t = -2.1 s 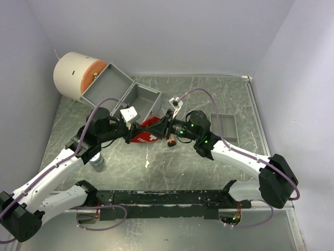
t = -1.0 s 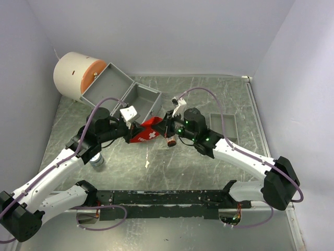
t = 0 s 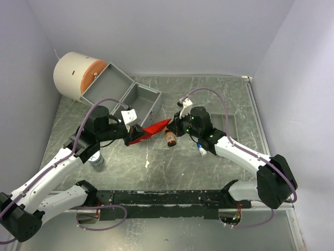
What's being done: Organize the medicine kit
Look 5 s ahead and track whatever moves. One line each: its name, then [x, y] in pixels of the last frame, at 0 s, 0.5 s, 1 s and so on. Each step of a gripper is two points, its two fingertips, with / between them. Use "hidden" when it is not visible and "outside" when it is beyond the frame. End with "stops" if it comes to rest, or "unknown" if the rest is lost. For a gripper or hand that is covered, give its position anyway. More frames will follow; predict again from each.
red first aid pouch: [150, 131] [150, 134] [150, 141] [150, 147] [155, 148] [157, 129] [152, 100] [145, 95] [142, 103] [139, 110] [138, 112]
robot's left gripper: [148, 132]/[148, 132] [148, 131]/[148, 131] [148, 139]/[148, 139] [149, 143]/[149, 143] [145, 126]/[150, 143] [106, 99]/[125, 103] [97, 108]/[117, 108] [89, 114]/[108, 110] [91, 114]/[110, 110] [92, 113]/[111, 110] [108, 113]/[126, 114]
robot's right gripper: [168, 126]/[168, 125] [169, 127]/[177, 120] [165, 137]/[168, 123] [162, 150]/[163, 140] [162, 150]/[162, 149] [163, 133]/[164, 133] [157, 96]/[158, 96] [143, 97]/[143, 97] [137, 105]/[137, 106] [135, 99]/[142, 106] [157, 104]/[166, 107]

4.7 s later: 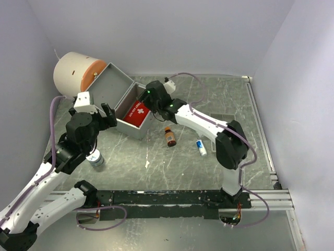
white bottle with green label: [198, 129] [198, 129] [198, 129] [198, 129] [197, 128] hidden hidden [216, 125] [215, 127] hidden [215, 127]
robot's left gripper: [93, 112]/[113, 109] [119, 114]/[136, 117] [130, 114]/[145, 119] [132, 114]/[147, 119] [132, 114]/[147, 120] [131, 114]/[146, 119] [131, 114]/[146, 119] [130, 114]/[145, 119] [131, 114]/[146, 119] [130, 113]/[145, 119] [123, 113]/[139, 117]
robot's right gripper: [139, 97]/[147, 103] [174, 109]/[184, 112] [188, 120]/[198, 120] [189, 127]/[201, 125] [191, 127]/[198, 125] [196, 111]/[204, 110] [218, 113]/[226, 115] [212, 121]/[220, 122] [211, 121]/[220, 124] [203, 116]/[216, 119] [169, 129]/[182, 129]

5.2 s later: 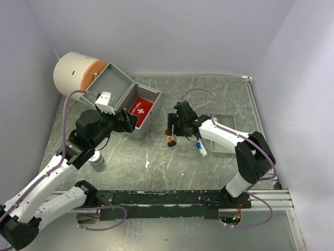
brown bottle with orange cap: [170, 137] [170, 137] [173, 129] hidden hidden hidden [225, 127] stops
small blue and white tube: [201, 148] [201, 148] [201, 148] [201, 148] [201, 148] [201, 148] [201, 148] [201, 148] [201, 148] [199, 149] [204, 139]
robot's left gripper: [122, 112]/[138, 116] [122, 112]/[138, 116] [122, 112]/[138, 116] [122, 112]/[138, 116] [122, 113]/[138, 116] [122, 113]/[138, 116] [123, 113]/[139, 116] [144, 118]/[154, 126] [146, 119]/[156, 126] [146, 118]/[155, 126] [142, 116]/[152, 124]
robot's right gripper: [167, 133]/[179, 134] [167, 139]/[175, 139] [171, 130]/[177, 131] [217, 118]/[224, 120] [230, 125]/[237, 128] [223, 127]/[233, 129] [222, 120]/[233, 124] [199, 130]/[210, 131] [196, 147]/[206, 147] [194, 150]/[202, 150] [199, 137]/[203, 138]

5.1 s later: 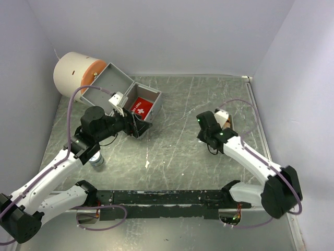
red first aid pouch: [138, 112] [138, 112] [138, 112] [138, 112] [139, 113] [142, 115] [144, 117] [149, 121] [157, 125] [161, 126] [161, 126]
small blue and white tube: [205, 138] hidden hidden [223, 143] [222, 145] [222, 145] [222, 145] [222, 145] [221, 145] [218, 144] [215, 142]
silver case with hinged lid: [126, 103] [126, 103] [126, 103] [126, 103] [126, 103] [128, 105] [130, 107] [134, 110] [140, 114] [144, 117] [144, 117]
robot's left gripper: [141, 116]/[151, 123] [138, 116]/[149, 123] [138, 116]/[148, 123] [137, 118]/[148, 124] [136, 118]/[150, 122] [144, 116]/[154, 117] [150, 123]/[152, 123] [159, 128]/[161, 129] [167, 133]/[170, 133] [172, 134]/[180, 134] [164, 127]/[174, 128]
robot's right gripper: [202, 135]/[206, 136] [223, 140]/[225, 144] [228, 140]/[229, 144] [223, 138]/[224, 147] [224, 134]/[228, 144] [219, 124]/[226, 130] [215, 122]/[223, 126] [220, 126]/[223, 127] [219, 130]/[221, 131] [217, 130]/[218, 131] [217, 130]/[218, 130]

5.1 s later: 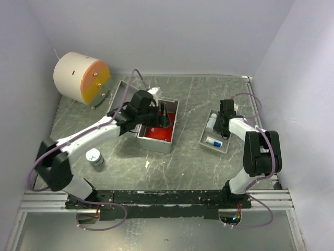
white bottle with green label: [211, 122] [205, 114] [187, 105] [162, 103] [152, 106] [150, 109] [149, 111] stops
small blue and white tube: [214, 142] [209, 134] [192, 126] [169, 124] [159, 126] [157, 130] stops
grey divided tray: [218, 132] [211, 123] [194, 114] [171, 113] [160, 115] [158, 118] stops
robot's left gripper: [161, 122]/[171, 124] [121, 106]/[135, 106] [104, 108]/[120, 106] [101, 109]/[116, 107] [101, 109]/[117, 107] [102, 109]/[118, 107] [103, 109]/[119, 107] [104, 109]/[120, 108] [105, 109]/[120, 108] [106, 109]/[121, 108] [108, 112]/[125, 112]
robot's right gripper: [217, 130]/[218, 130] [214, 127]/[215, 127] [194, 109]/[195, 110] [171, 108]/[171, 109] [161, 110]/[162, 110] [160, 114]/[160, 114] [159, 118]/[159, 118] [159, 116]/[159, 116] [160, 117]/[160, 117] [159, 117]/[160, 117] [156, 109]/[163, 110]

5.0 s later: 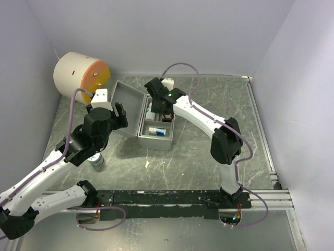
white bottle with green label: [151, 112] [151, 112] [151, 112] [151, 112] [151, 112] [155, 112] [159, 112] hidden hidden hidden hidden
small blue and white tube: [157, 132] [157, 132] [157, 132] [157, 132] [159, 132] [162, 131] [165, 131] [165, 131] hidden hidden hidden
grey divided tray: [158, 119] [158, 119] [158, 119] [158, 119] [159, 119] [162, 119] [165, 118] [165, 118] hidden hidden hidden
silver case with hinged lid: [142, 116] [142, 116] [142, 116] [142, 116] [144, 116] [152, 116] [159, 116] [162, 115] [165, 119] [162, 119] [153, 117]
robot's left gripper: [108, 112]/[125, 111] [113, 104]/[132, 103] [96, 108]/[111, 103] [107, 115]/[116, 110] [111, 112]/[119, 108] [124, 111]/[131, 109] [137, 111]/[144, 110] [146, 112]/[152, 111] [141, 113]/[150, 110] [145, 117]/[151, 114] [138, 110]/[143, 109]
robot's right gripper: [156, 110]/[163, 111] [173, 109]/[181, 111] [179, 109]/[188, 111] [179, 108]/[188, 110] [181, 111]/[189, 113] [173, 115]/[181, 117] [173, 116]/[181, 119] [191, 108]/[200, 112] [181, 113]/[189, 116] [177, 121]/[178, 121] [164, 122]/[165, 122]

